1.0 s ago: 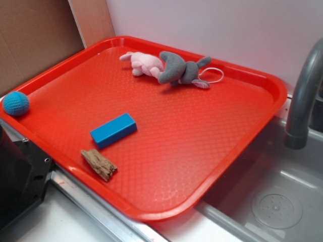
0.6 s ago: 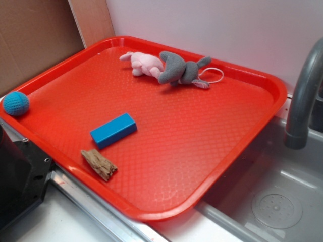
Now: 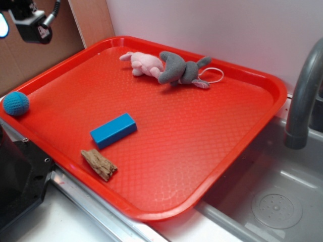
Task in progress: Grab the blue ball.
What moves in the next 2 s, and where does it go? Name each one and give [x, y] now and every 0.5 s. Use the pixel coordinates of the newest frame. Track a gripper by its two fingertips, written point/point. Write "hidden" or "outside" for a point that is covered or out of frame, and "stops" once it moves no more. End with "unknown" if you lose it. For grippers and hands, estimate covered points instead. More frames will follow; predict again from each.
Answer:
blue crocheted ball: [16, 104] [16, 104] [16, 104] [17, 105] [28, 102]
robot's right gripper: [2, 35]/[38, 38] outside/[20, 65] outside/[33, 91] [8, 108]/[39, 108] [17, 101]/[36, 102]

